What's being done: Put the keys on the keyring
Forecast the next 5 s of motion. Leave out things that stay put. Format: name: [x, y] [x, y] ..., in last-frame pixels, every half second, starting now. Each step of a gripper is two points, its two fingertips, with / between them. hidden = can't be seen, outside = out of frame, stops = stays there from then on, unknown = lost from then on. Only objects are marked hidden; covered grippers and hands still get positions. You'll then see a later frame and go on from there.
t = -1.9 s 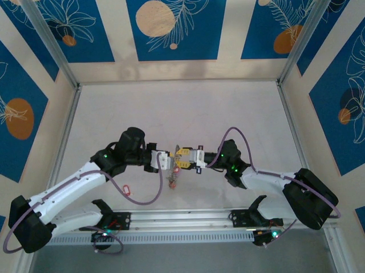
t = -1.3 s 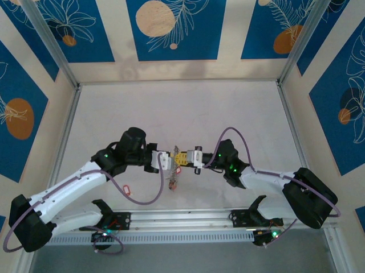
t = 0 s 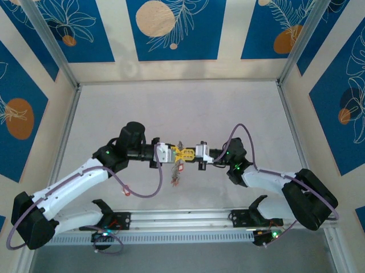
key with purple tag: [176, 156] [176, 157] [176, 158] [176, 158] [176, 159] [176, 159] hidden hidden [178, 166] [181, 179] [183, 178]
robot's left gripper: [179, 153]/[179, 156] [177, 152]/[177, 158] [176, 152]/[176, 158] [178, 154]/[177, 159] [177, 155]/[177, 155] [174, 155]/[174, 155] [174, 155]/[174, 155] [173, 150]/[173, 156] [173, 150]/[173, 158] [176, 151]/[175, 158] [138, 138]/[151, 145]

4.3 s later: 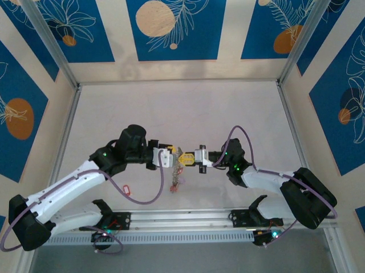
key with red tag: [126, 191] [126, 191] [126, 191] [127, 191] [128, 191] [129, 191] [129, 191] [129, 191] [129, 191] [129, 191] [133, 181]
robot's left gripper: [175, 152]/[175, 157] [160, 134]/[167, 147] [120, 165]/[131, 162] [115, 192]/[122, 186] [125, 186]/[131, 180] [123, 184]/[130, 178] [121, 185]/[129, 181] [123, 186]/[130, 183] [123, 188]/[129, 186] [125, 187]/[126, 187] [126, 184]/[126, 184]

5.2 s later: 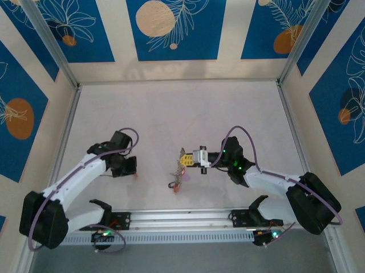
key with red tag: [135, 174] [161, 158] [170, 162] [172, 163] [173, 163] [174, 163] [174, 163] [175, 163] [176, 162] [176, 164] [179, 164]
robot's left gripper: [133, 172]/[133, 172] [162, 154]/[162, 154] [170, 159]/[170, 159] [174, 160]/[174, 160] [175, 160]/[175, 160] [174, 161]/[174, 161] [175, 157]/[175, 162] [177, 152]/[178, 159] [177, 152]/[178, 159] [175, 156]/[176, 163] [177, 156]/[178, 161]

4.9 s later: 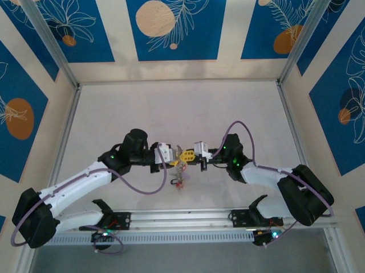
robot's left gripper: [177, 156]/[177, 161] [178, 157]/[178, 157] [174, 155]/[174, 155] [174, 158]/[174, 158] [176, 155]/[175, 160] [174, 157]/[174, 159] [175, 157]/[175, 157] [174, 157]/[174, 157] [172, 157]/[172, 157] [172, 157]/[172, 158] [170, 152]/[171, 159]

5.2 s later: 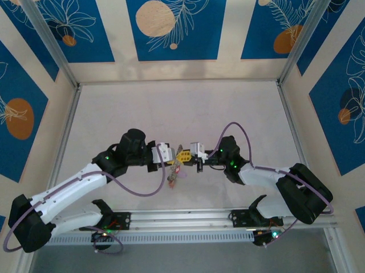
robot's left gripper: [173, 152]/[174, 158] [175, 153]/[176, 157] [174, 155]/[174, 156] [172, 157]/[172, 157] [171, 160]/[171, 160] [171, 159]/[171, 159] [167, 153]/[168, 160] [171, 151]/[172, 158] [172, 153]/[173, 157] [173, 156]/[173, 156] [169, 153]/[169, 153]

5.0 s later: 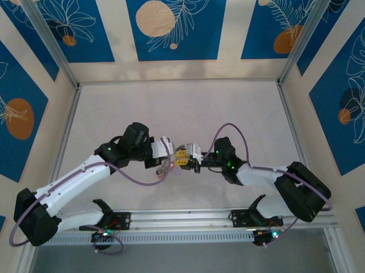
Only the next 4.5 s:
robot's right gripper: [175, 161]/[175, 156] [173, 158]/[174, 153] [173, 158]/[174, 151] [172, 155]/[173, 151] [172, 152]/[172, 152] [175, 151]/[175, 150] [176, 151]/[176, 150] [175, 149]/[176, 148] [175, 148]/[175, 147] [174, 152]/[174, 152]

